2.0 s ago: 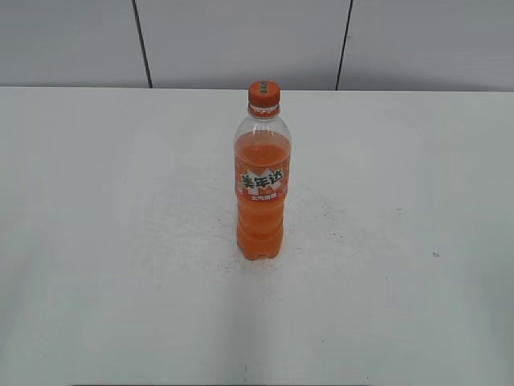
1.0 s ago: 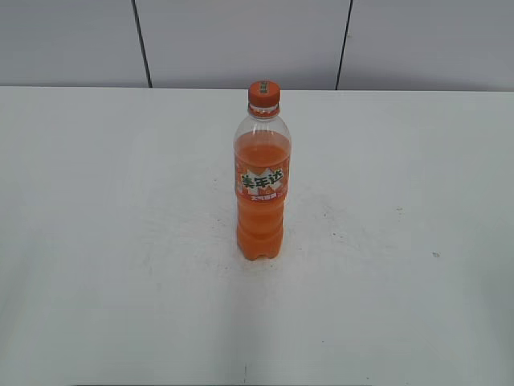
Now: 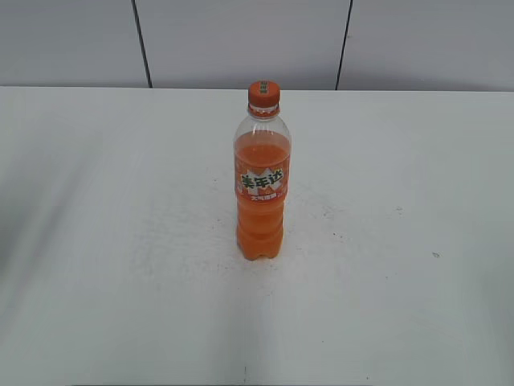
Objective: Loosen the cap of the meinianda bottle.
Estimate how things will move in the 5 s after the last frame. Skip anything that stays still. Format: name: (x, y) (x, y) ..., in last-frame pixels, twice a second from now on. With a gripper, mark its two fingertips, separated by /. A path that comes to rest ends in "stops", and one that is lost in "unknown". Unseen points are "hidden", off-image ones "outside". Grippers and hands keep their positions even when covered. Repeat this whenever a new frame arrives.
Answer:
left gripper: outside (90, 102)/(29, 84) (147, 196)/(116, 148) (202, 222)/(191, 166) (252, 228)/(245, 175) (284, 225)/(277, 174) (285, 215)/(279, 182) stops

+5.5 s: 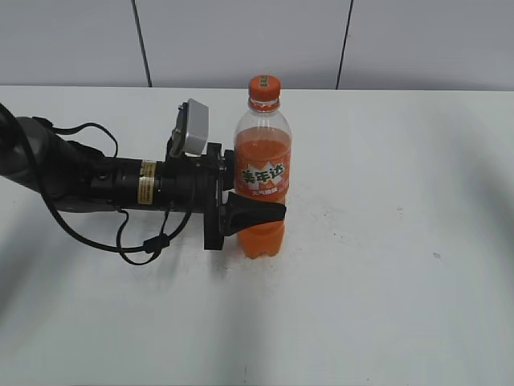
right gripper: outside (373, 31)/(427, 49) (333, 36)/(392, 56) (273, 60)/(336, 77) (231, 71)/(293, 82) (236, 93)/(294, 100) (241, 94)/(286, 99) (245, 98)/(281, 97) (252, 106)/(274, 92) (260, 110)/(272, 89) (318, 109)/(339, 92)

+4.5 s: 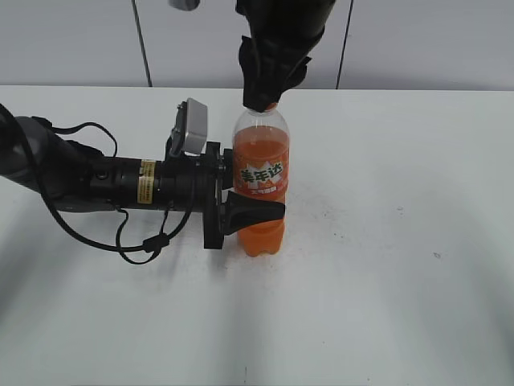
orange bottle cap: hidden hidden hidden (469, 144) (475, 243) (467, 250) (458, 257) stops
left gripper: (285, 210)/(279, 179) (285, 210)/(279, 179) (285, 210)/(279, 179) (285, 210)/(279, 179) (285, 210)/(279, 179) (285, 210)/(279, 179) (285, 210)/(279, 179) (287, 212)/(279, 170) (288, 207)/(280, 157) (293, 145)/(269, 93) (282, 32)/(260, 13)
right gripper: (258, 110)/(269, 88) (316, 109)/(336, 92) (373, 108)/(403, 95) (450, 153)/(485, 149) (458, 247)/(490, 247) (450, 255)/(482, 256) (443, 256)/(486, 258) (446, 234)/(489, 239) (451, 217)/(496, 223) (466, 159)/(512, 166) (484, 141)/(512, 147)

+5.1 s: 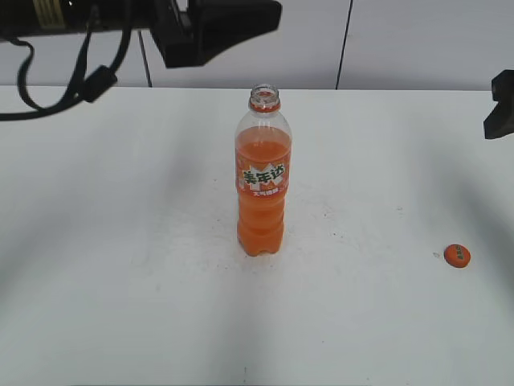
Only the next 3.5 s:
left gripper: (280, 14)/(259, 0) (176, 96)/(152, 78) (71, 178)/(46, 157) outside outside outside outside outside

